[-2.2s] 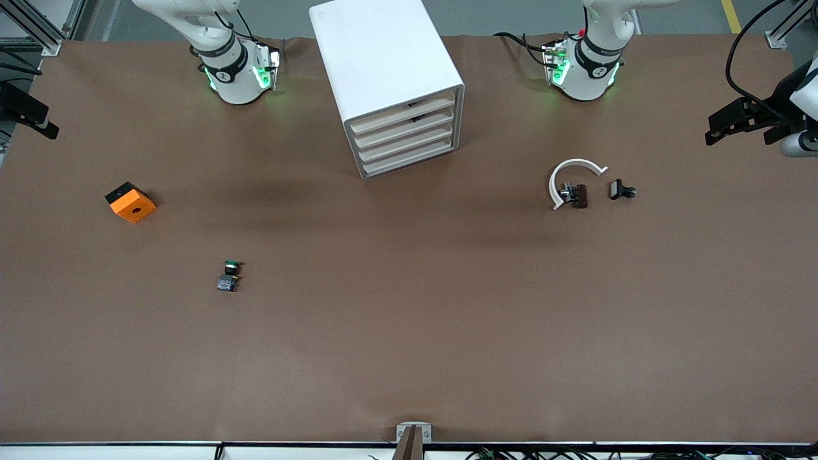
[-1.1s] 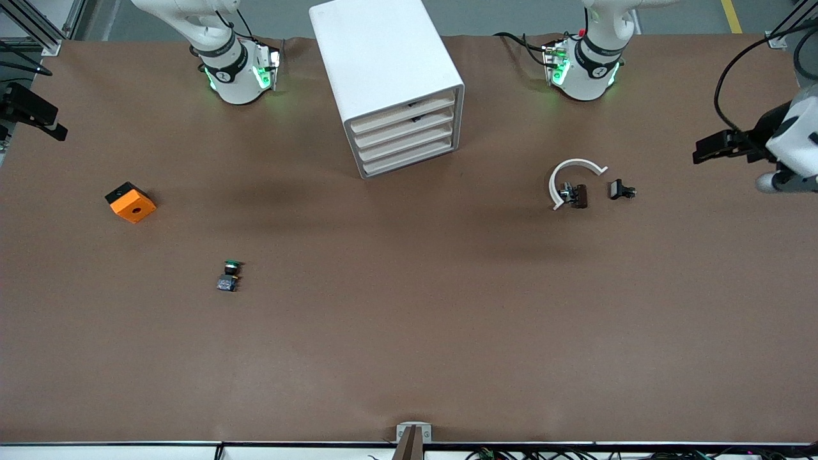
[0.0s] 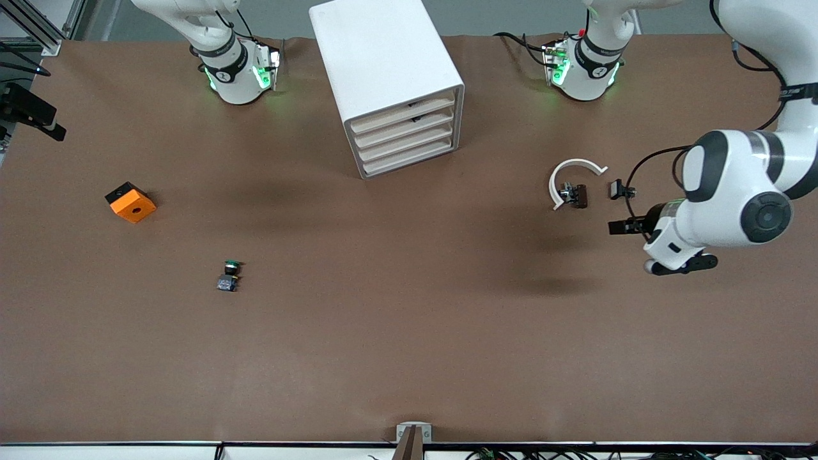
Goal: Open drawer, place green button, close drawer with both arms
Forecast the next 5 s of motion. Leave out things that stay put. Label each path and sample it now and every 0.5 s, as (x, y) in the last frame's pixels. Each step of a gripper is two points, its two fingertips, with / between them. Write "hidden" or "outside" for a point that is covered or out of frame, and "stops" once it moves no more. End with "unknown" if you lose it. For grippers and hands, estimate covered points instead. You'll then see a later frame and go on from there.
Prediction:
robot's left gripper: (612, 228)/(650, 222) (559, 243)/(589, 222) (513, 252)/(531, 220) (482, 238)/(493, 205) (471, 212)/(475, 184) (457, 182)/(459, 167) (451, 164)/(452, 152) (446, 150)/(446, 139) (443, 133)/(442, 123) stops
robot's right gripper: (6, 135)/(62, 136) (7, 135)/(62, 136) (7, 135)/(63, 136) (7, 135)/(63, 136) (7, 135)/(63, 136) (7, 135)/(63, 136) (7, 135)/(63, 136) (6, 136)/(62, 136) (16, 150)/(70, 152) (24, 174)/(77, 176) (38, 199)/(85, 202)

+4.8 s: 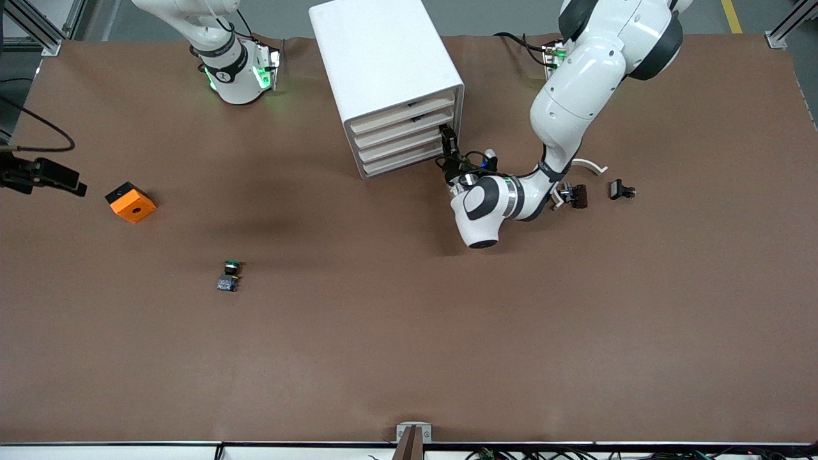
white drawer: (401, 135) (405, 143) (409, 152) (413, 162) stops
robot's left gripper: (442, 127)/(442, 124) (449, 146)/(449, 143) (455, 165)/(455, 161) (457, 172)/(458, 164) (460, 186)/(463, 165) (469, 209)/(478, 180) (478, 244)/(495, 214) (490, 267)/(514, 242) (508, 292)/(537, 273) (522, 293)/(553, 277) (524, 283)/(555, 268)
robot's right gripper: (33, 190)/(83, 192) (44, 200)/(90, 204) (105, 192)/(145, 210) (129, 205)/(167, 224) (168, 255)/(207, 263) (176, 281)/(211, 285) (208, 286)/(241, 287) (205, 285)/(238, 285) (208, 282)/(239, 282) (222, 281)/(237, 281) (230, 269)/(244, 271)

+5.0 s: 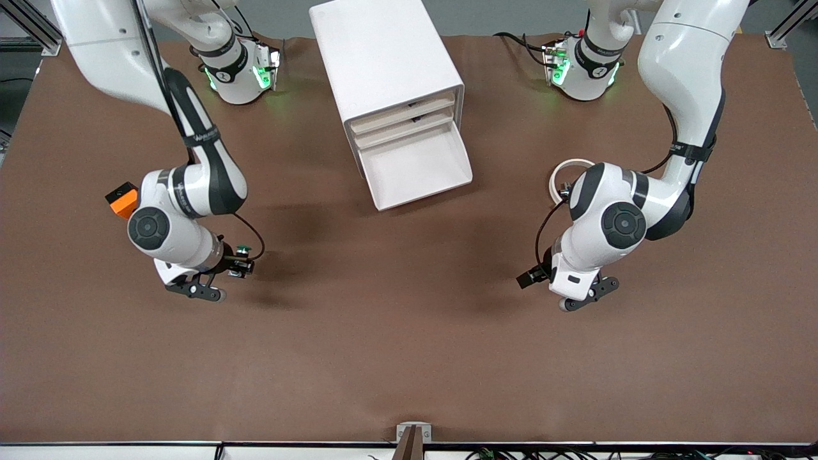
green push button: (240, 262) (303, 228) (371, 187) (404, 163) (428, 160) (439, 167) stops
robot's left gripper: (524, 282)/(555, 267) (523, 282)/(553, 267) (516, 279)/(547, 265) (520, 278)/(552, 265) (520, 278)/(551, 265) (518, 278)/(549, 264) (518, 277)/(549, 264) (518, 277)/(549, 263) (518, 277)/(549, 263) (517, 277)/(549, 263) (482, 255)/(514, 241)
robot's right gripper: (232, 267)/(247, 270) (294, 232)/(307, 240) (360, 187)/(371, 197) (396, 156)/(406, 166) (417, 160)/(425, 172) (430, 168)/(439, 179) (433, 168)/(442, 178) (435, 165)/(443, 176) (434, 160)/(452, 181) (409, 170)/(434, 195) (316, 187)/(352, 209)

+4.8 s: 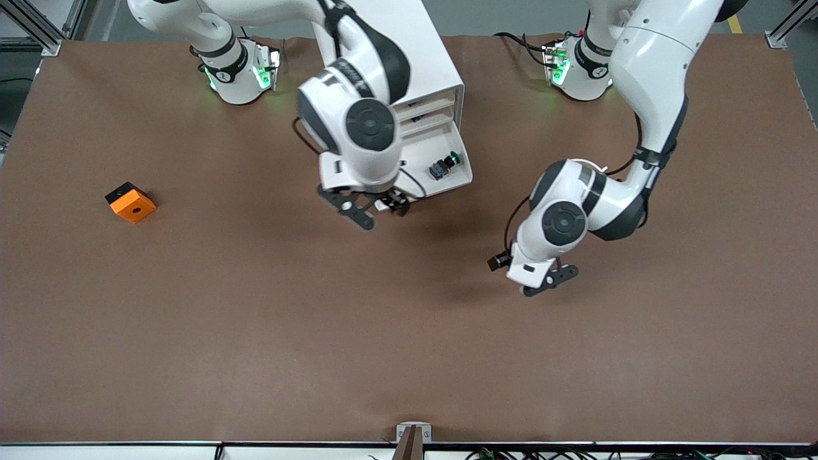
white drawer: (415, 165) (415, 165) (414, 162) (409, 152) (405, 143) (403, 139) stops
robot's left gripper: (499, 264)/(531, 250) (456, 242)/(488, 229) (419, 210)/(451, 199) (409, 198)/(440, 187) (395, 181)/(425, 168) (387, 165)/(414, 149) (389, 163)/(416, 146) (396, 185)/(422, 166) (438, 252)/(461, 227) (523, 273)/(550, 246) (650, 211)/(689, 199)
robot's right gripper: (363, 184)/(395, 208) (189, 188)/(234, 203) (57, 190)/(105, 193) (26, 188)/(75, 188) (25, 192)/(75, 191) outside/(47, 188) outside/(21, 169) outside/(10, 151) outside/(26, 146) outside/(32, 141) outside/(30, 134)

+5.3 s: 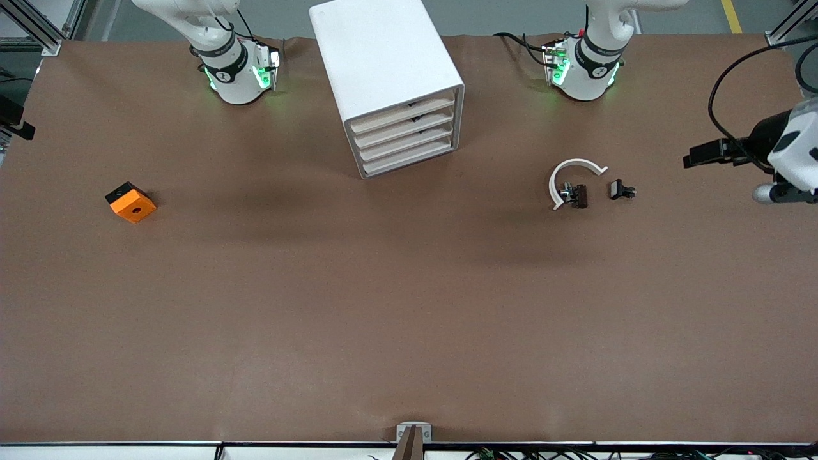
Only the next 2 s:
robot's left gripper: (686, 163)/(731, 161) (669, 149)/(715, 152) (684, 144)/(735, 147) (700, 128)/(755, 129) (699, 130)/(753, 132)
robot's right gripper: outside/(31, 134) outside/(31, 134) outside/(44, 125) outside/(54, 123) outside/(52, 124)

